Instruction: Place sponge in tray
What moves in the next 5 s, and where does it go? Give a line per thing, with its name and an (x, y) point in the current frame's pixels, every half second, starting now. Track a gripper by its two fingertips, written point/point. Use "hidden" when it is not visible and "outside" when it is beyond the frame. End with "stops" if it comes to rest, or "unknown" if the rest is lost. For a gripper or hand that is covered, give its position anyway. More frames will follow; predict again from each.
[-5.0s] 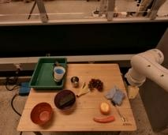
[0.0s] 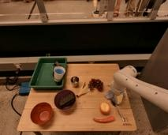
blue sponge: (116, 98) (115, 96) (113, 94) (111, 92) (109, 90) (107, 88) (106, 86) (104, 84) (102, 82) (100, 80) (99, 78)
gray cloth: (112, 94) (111, 93) (111, 93) (111, 92) (111, 92) (111, 91) (111, 90) (111, 90) (111, 89) stops
robot's right gripper: (116, 103)/(106, 88) (116, 104)/(106, 89) (113, 101)/(107, 91) (111, 98)/(108, 94) (108, 94)/(107, 92) (107, 91)/(105, 89) (105, 89)/(103, 87) (102, 87)/(101, 85) (97, 85)/(95, 82) (95, 82)/(94, 80) (93, 79)/(92, 76)

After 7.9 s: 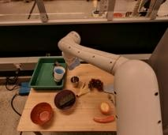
blue sponge: (74, 64) (70, 65) (68, 64) (57, 60) (48, 57) (49, 59) (48, 62) (47, 64) (47, 65) (47, 66) hidden
robot's right gripper: (69, 67)/(67, 65) (65, 67)/(63, 65) (62, 67)/(60, 66) (56, 62)/(53, 60) (42, 60)/(39, 58) (44, 63)/(41, 62) (42, 66)/(39, 65) (41, 68)/(39, 66) (41, 70)/(38, 68) stops

